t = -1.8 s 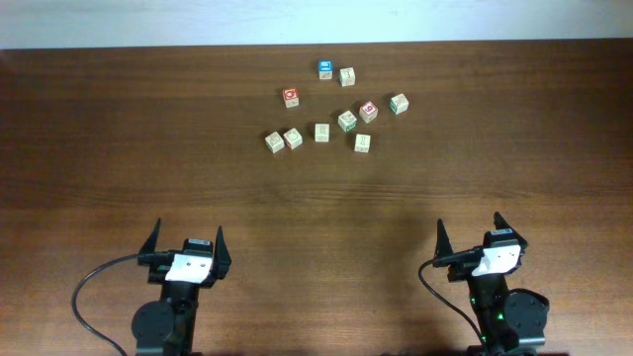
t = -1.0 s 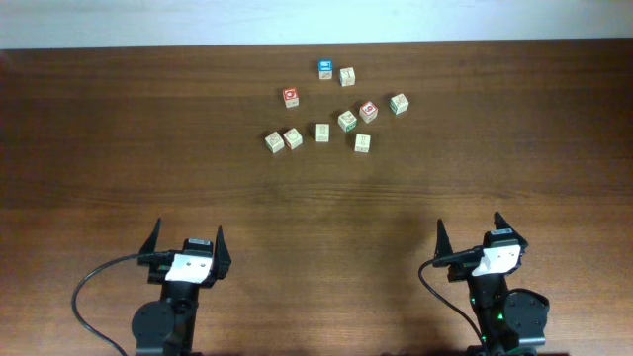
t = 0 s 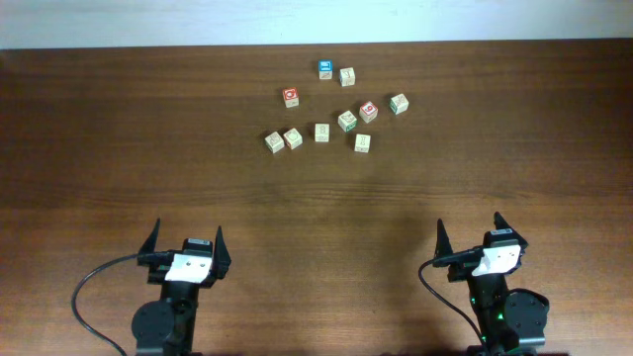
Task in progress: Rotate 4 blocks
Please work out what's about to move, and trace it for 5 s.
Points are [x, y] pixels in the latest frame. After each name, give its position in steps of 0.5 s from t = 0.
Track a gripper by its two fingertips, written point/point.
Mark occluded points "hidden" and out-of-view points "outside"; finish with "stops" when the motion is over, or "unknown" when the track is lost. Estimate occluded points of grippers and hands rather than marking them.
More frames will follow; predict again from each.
plain wooden letter block: [362, 143] [362, 143] [362, 143] [362, 143] [362, 143] [362, 143] [362, 143] [366, 150] [383, 184] [387, 191] [387, 191]
wooden block with green face: [347, 121] [347, 121] [347, 121] [347, 121] [347, 121] [347, 121] [347, 121] [347, 121] [347, 121] [347, 121] [354, 145]
robot's left gripper: [161, 221]/[216, 228] [156, 215]/[213, 223] [147, 151]/[205, 170] [197, 153]/[245, 169] [168, 138]/[220, 135] [153, 143]/[205, 130] [154, 148]/[205, 136] [154, 150]/[205, 138] [154, 152]/[205, 140] stops
robot's right gripper: [441, 221]/[493, 213] [446, 214]/[500, 206] [436, 150]/[488, 138] [406, 156]/[448, 145] [395, 106]/[440, 100] [365, 116]/[403, 115] [352, 126]/[376, 128] [358, 140]/[369, 141] [378, 185]/[392, 184] [345, 134]/[377, 131] [326, 119]/[348, 113]

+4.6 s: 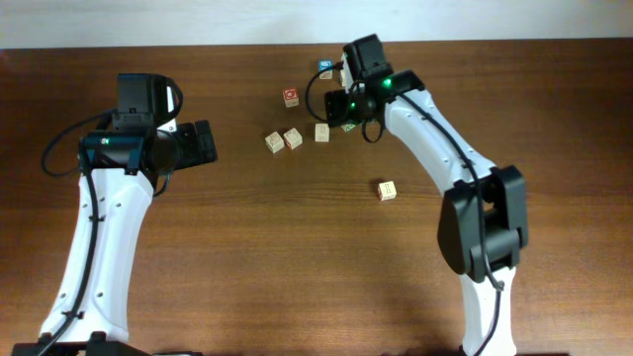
wooden block with green face: [347, 121] [357, 154] [367, 187] [368, 195] [368, 195] [368, 195] [369, 195] [370, 195] [370, 195] [370, 195] hidden
plain wooden letter block: [321, 133] [321, 133] [321, 134] [321, 134] [329, 148] [349, 186] [348, 188] [348, 189] [353, 188] stops
plain wooden letter block: [293, 138] [293, 138] [293, 138] [293, 138] [293, 138] [293, 138] hidden [302, 149] [322, 181] [334, 200] [334, 200]
robot's left gripper: [153, 155]/[206, 143] [153, 155]/[206, 143] [153, 153]/[206, 141] [153, 151]/[206, 139] [153, 151]/[206, 139] [153, 150]/[205, 138] [146, 148]/[199, 136] [146, 148]/[199, 136] [146, 148]/[199, 136] [128, 137]/[184, 122] [129, 144]/[184, 130]
robot's right gripper: [330, 115]/[361, 110] [331, 119]/[345, 115] [360, 188]/[372, 187] [326, 126]/[350, 126] [320, 132]/[331, 134] [342, 186]/[357, 185] [285, 138]/[310, 128] [291, 143]/[300, 140] [318, 195]/[341, 191] [248, 140]/[278, 127] [251, 146]/[277, 129]

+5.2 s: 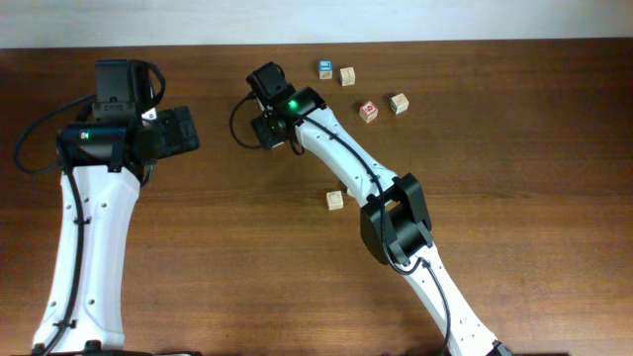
wooden block with red side: [274, 142] hidden [309, 205] [309, 205] [309, 205] hidden hidden hidden [306, 152] stops
robot's left gripper: [129, 144]/[184, 130] [129, 147]/[185, 133] [129, 147]/[185, 133] [133, 152]/[182, 137] [150, 160]/[196, 144] [147, 151]/[196, 134] [139, 151]/[190, 133] [138, 150]/[190, 132] [141, 150]/[192, 132] [267, 159]/[290, 157] [203, 144]/[230, 137]
robot's right gripper: [263, 134]/[286, 123] [280, 155]/[290, 151] [292, 206]/[326, 198] [370, 87]/[408, 84] [368, 189]/[396, 190] [331, 202]/[356, 200] [313, 220]/[321, 219] [303, 211]/[306, 211] [332, 141]/[340, 141] [384, 159]/[397, 161] [334, 197]/[354, 198]

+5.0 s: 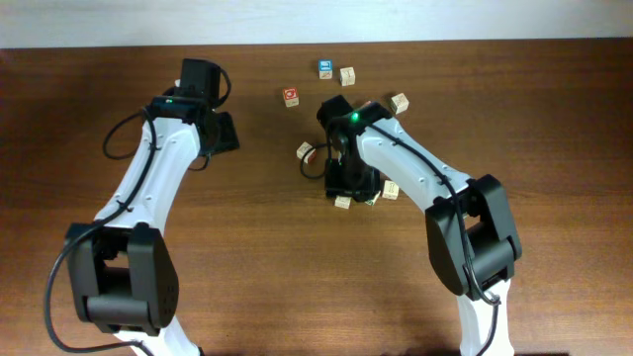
plain wooden letter block: hidden hidden [356, 188] [356, 188] [355, 191] [352, 206] [352, 206] hidden [347, 192] stops
plain wooden letter block: [342, 199] [336, 197] [330, 196] stops
robot's left gripper: [199, 147]/[227, 139] [192, 155]/[226, 147] [189, 158]/[228, 149] [183, 156]/[228, 147] stops
robot's right gripper: [335, 199]/[355, 200] [327, 197]/[342, 198] [319, 190]/[343, 189] [346, 175]/[370, 177] [347, 180]/[367, 184] [342, 192]/[359, 193] [354, 209]/[360, 208] [349, 207]/[356, 206] [359, 197]/[366, 195] [350, 175]/[356, 173] [336, 171]/[342, 169]

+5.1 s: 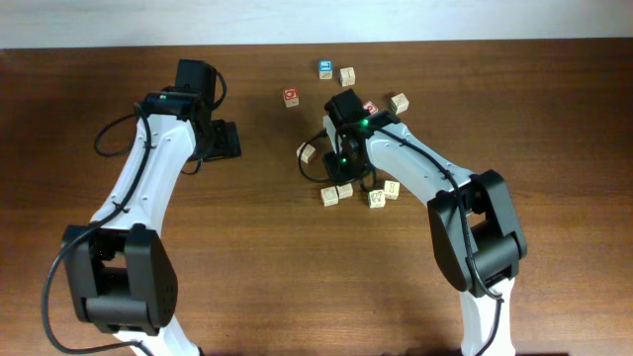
plain wooden letter block: [391, 190] [391, 190] [391, 190] [391, 190] hidden [370, 182] [368, 181] [362, 182] [355, 184] stops
wooden block with green face: [376, 199] [376, 199] [376, 199] [376, 199] hidden hidden [416, 173] [416, 173] [416, 173] [394, 177] [372, 181]
robot's right gripper: [338, 176]/[344, 174] [340, 167]/[353, 164] [367, 147]/[394, 144] [374, 205]/[393, 203] [369, 197]/[380, 195] [383, 198]/[398, 192] [380, 178]/[391, 178] [366, 179]/[376, 178] [427, 150]/[441, 151] [388, 177]/[400, 175] [348, 153]/[357, 152]

